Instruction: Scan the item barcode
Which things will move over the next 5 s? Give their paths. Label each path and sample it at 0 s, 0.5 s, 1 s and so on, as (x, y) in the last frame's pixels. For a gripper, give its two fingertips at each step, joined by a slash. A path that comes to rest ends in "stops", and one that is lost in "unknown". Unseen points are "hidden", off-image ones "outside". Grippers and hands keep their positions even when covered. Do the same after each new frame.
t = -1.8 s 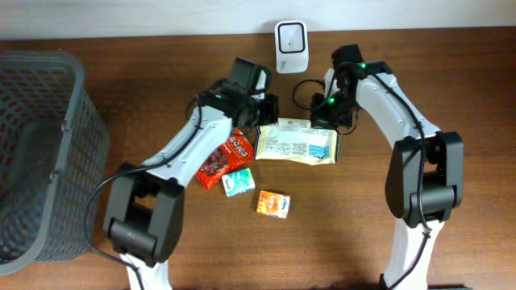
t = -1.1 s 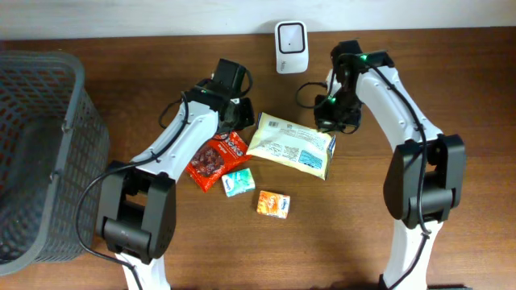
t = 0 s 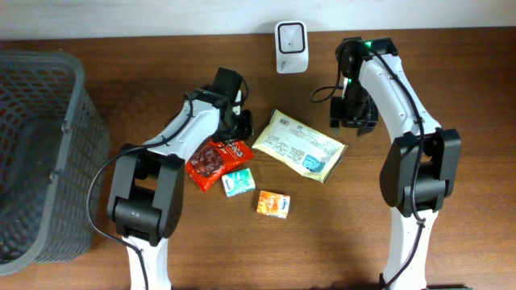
pale yellow snack bag: (300, 146) (302, 147) (277, 130) (210, 84) (226, 103) (246, 127) (245, 126) (252, 108) (299, 34) (455, 71) (506, 148)
robot's left gripper: (243, 138)/(251, 136) (256, 147)/(285, 139) (264, 130)/(264, 130) (190, 60)/(190, 60) (236, 89)/(236, 89) (210, 88)/(243, 89) (146, 97)/(186, 83) (145, 100)/(185, 86) (145, 100)/(185, 87) (145, 100)/(185, 86) (149, 102)/(189, 88)
robot's right gripper: (335, 134)/(358, 136) (334, 128)/(370, 132) (334, 128)/(371, 132) (334, 128)/(371, 132) (334, 128)/(371, 132) (333, 123)/(369, 127) (235, 131)/(254, 104) (248, 121)/(249, 121) (301, 26)/(301, 26) (466, 56)/(466, 56) outside

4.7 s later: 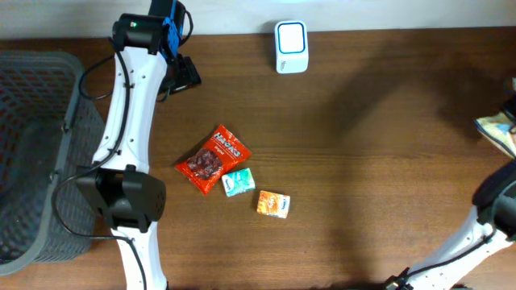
pale yellow snack bag: (505, 132) (507, 159) stops
red Hacks candy bag: (213, 159) (213, 159) (213, 159) (259, 155) (277, 167) (279, 168) (230, 116) (221, 107) (246, 134) (267, 156) (275, 144)
teal tissue pack: (238, 181) (238, 181) (238, 181) (269, 191) (276, 205) stops
orange tissue pack: (273, 204) (273, 204) (273, 204) (287, 219) (294, 226) stops
robot's left gripper: (147, 100)/(186, 86) (155, 114)/(196, 101) (192, 155)/(220, 153) (243, 151)/(263, 145) (242, 150)/(268, 150) (252, 172)/(270, 169) (225, 108)/(227, 108) (243, 125)/(256, 128) (237, 119)/(237, 119) (270, 141)/(270, 141) (263, 161)/(263, 161)
robot's right gripper: outside outside (418, 68)/(451, 96) stops

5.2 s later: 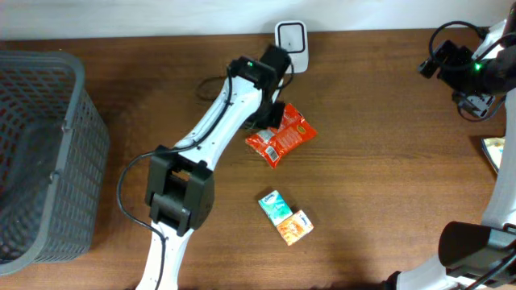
red Hacks candy bag: (281, 135) (285, 140) (281, 140) (275, 136) (277, 142) (272, 140) (343, 160) (353, 184) (343, 179) (342, 176) (340, 174)
robot's left gripper: (265, 127)/(265, 127) (278, 127)/(278, 127) (280, 128)/(296, 133) (275, 137)/(294, 157) (313, 139)/(313, 139) (290, 146)/(290, 146) (343, 156)/(343, 156) (314, 159)/(323, 161) (343, 176)/(343, 176) (297, 135)/(303, 138) (204, 113)/(242, 112)
robot's right gripper: (418, 68)/(451, 96) (418, 68)/(451, 96) (418, 69)/(451, 96) (418, 68)/(451, 96) (418, 68)/(451, 96) (418, 68)/(451, 96) (418, 68)/(451, 96) (418, 68)/(451, 96) (418, 68)/(451, 96) (418, 68)/(451, 96) (359, 113)/(387, 129)

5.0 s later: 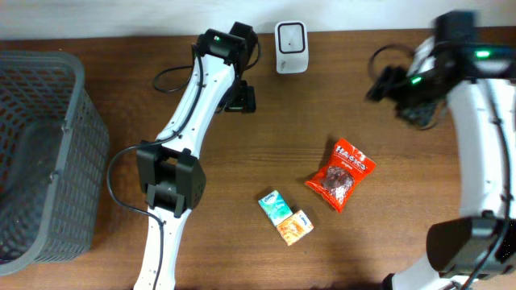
red Hacks candy bag: (340, 174) (340, 174) (330, 157) (315, 62) (319, 89) (320, 92) (316, 60) (346, 57) (406, 79) (466, 102) (493, 113)
robot's left gripper: (205, 113)/(243, 112) (202, 113)/(239, 111) (201, 113)/(239, 112) (201, 114)/(239, 112) (202, 112)/(240, 111) (203, 113)/(240, 112) (203, 114)/(240, 112) (202, 115)/(240, 113) (202, 116)/(239, 115) (201, 117)/(239, 116) (234, 129)/(272, 133)
robot's right gripper: (365, 102)/(393, 118) (327, 178)/(350, 195) (336, 173)/(337, 174) (323, 65)/(323, 65) (325, 81)/(351, 86) (302, 82)/(330, 76) (320, 94)/(323, 93) (298, 9)/(299, 9) (408, 17)/(408, 17) outside (466, 111)/(491, 141)

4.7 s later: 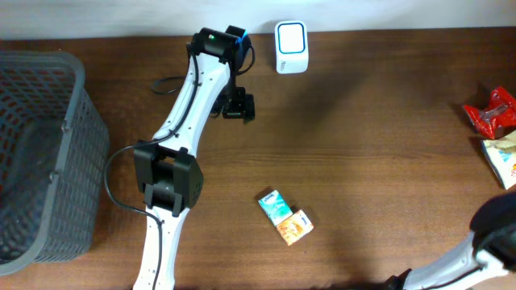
teal tissue pack: (275, 207) (275, 207) (276, 206) (283, 200) (289, 193) (293, 155) (291, 155) (287, 149) (282, 141) (278, 135) hidden
robot's left gripper: (207, 124)/(245, 123) (228, 167)/(270, 177) (258, 213)/(281, 204) (278, 168)/(285, 168) (280, 195)/(292, 196) (262, 163)/(294, 157) (212, 163)/(246, 152) (208, 168)/(243, 157) stops
robot's right gripper: outside (413, 124)/(450, 149) (402, 122)/(438, 144) (362, 149)/(395, 168) (342, 148)/(375, 165) (308, 143)/(336, 155) (295, 155)/(307, 159) (307, 152)/(307, 152) (300, 137)/(300, 137) (285, 131)/(285, 131) (283, 116)/(283, 116)

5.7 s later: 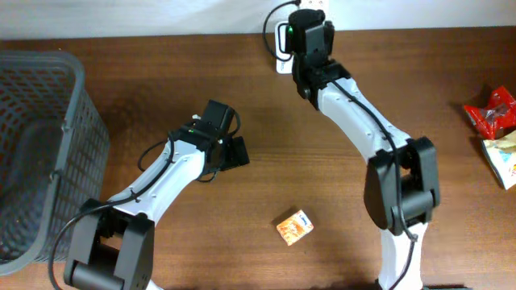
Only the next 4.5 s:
teal tissue pack: hidden (315, 27) (393, 30) hidden (502, 133) stops
orange tissue pack: (294, 227) (294, 227) (294, 227) (294, 227) (294, 227) (295, 227) (295, 214) (280, 157) (269, 148) (262, 154)
robot's left gripper: (207, 168)/(241, 157) (207, 168)/(241, 157) (207, 167)/(241, 157) (207, 167)/(241, 157) (207, 167)/(241, 157) (276, 212)/(301, 225) (290, 218)/(290, 219) (210, 144)/(246, 139) (187, 158)/(224, 149) (188, 156)/(224, 147)
robot's right gripper: (310, 19)/(310, 19) (301, 30)/(301, 30) (442, 51)/(442, 51) (495, 142)/outside (380, 116)/(411, 140) (340, 133)/(374, 146) (342, 132)/(376, 144) (302, 107)/(332, 111) (281, 158)/(282, 158) (256, 142)/(266, 136)

